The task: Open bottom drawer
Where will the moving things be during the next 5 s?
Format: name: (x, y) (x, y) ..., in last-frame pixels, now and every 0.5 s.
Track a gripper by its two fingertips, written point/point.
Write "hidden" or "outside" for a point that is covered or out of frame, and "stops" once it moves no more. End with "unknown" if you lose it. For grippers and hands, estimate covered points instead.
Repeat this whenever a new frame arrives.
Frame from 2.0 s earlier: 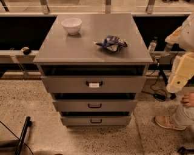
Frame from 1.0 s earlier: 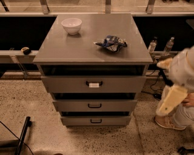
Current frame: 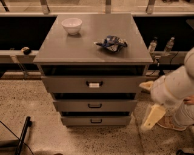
white robot gripper with yellow fingers: (139, 85)/(143, 129) (128, 100)/(130, 143) (126, 100)/(128, 142) (118, 105)/(120, 143) (116, 105)/(118, 140) (117, 105)/(119, 138) (113, 118)/(117, 147) (112, 118)/(116, 147) (109, 119)/(114, 146) (104, 119)/(110, 145) (99, 120)/(105, 144)

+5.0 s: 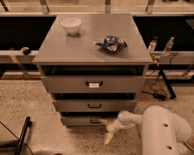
white robot gripper with yellow fingers: (99, 120)/(105, 144) (97, 120)/(103, 144) (94, 120)/(102, 143) (93, 120)/(101, 143) (93, 120)/(101, 143) (93, 121)/(102, 143) (93, 122)/(102, 144) (93, 123)/(103, 145) (93, 124)/(103, 146) (93, 123)/(102, 144) (93, 123)/(101, 144)

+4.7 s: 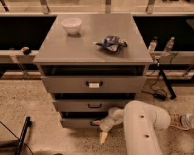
gray drawer with black handle: (96, 121) (96, 121) (96, 122) (96, 123) (96, 124) (96, 124) (96, 125) (96, 126) (96, 128) (96, 129) (96, 131)
white robot gripper with yellow fingers: (93, 122)/(101, 144) (93, 124)/(101, 143) (94, 125)/(100, 143) (94, 127)/(100, 144) (94, 129)/(100, 146) (94, 131)/(100, 148) (94, 132)/(100, 149) (94, 135)/(101, 151) (95, 139)/(102, 153) (95, 142)/(104, 154) (96, 147)/(105, 154)

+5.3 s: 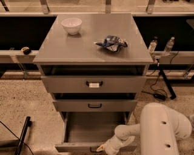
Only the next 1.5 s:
white robot gripper with yellow fingers: (96, 150)/(105, 154) (98, 153)/(107, 154) (99, 150)/(108, 154) (100, 146)/(108, 154)

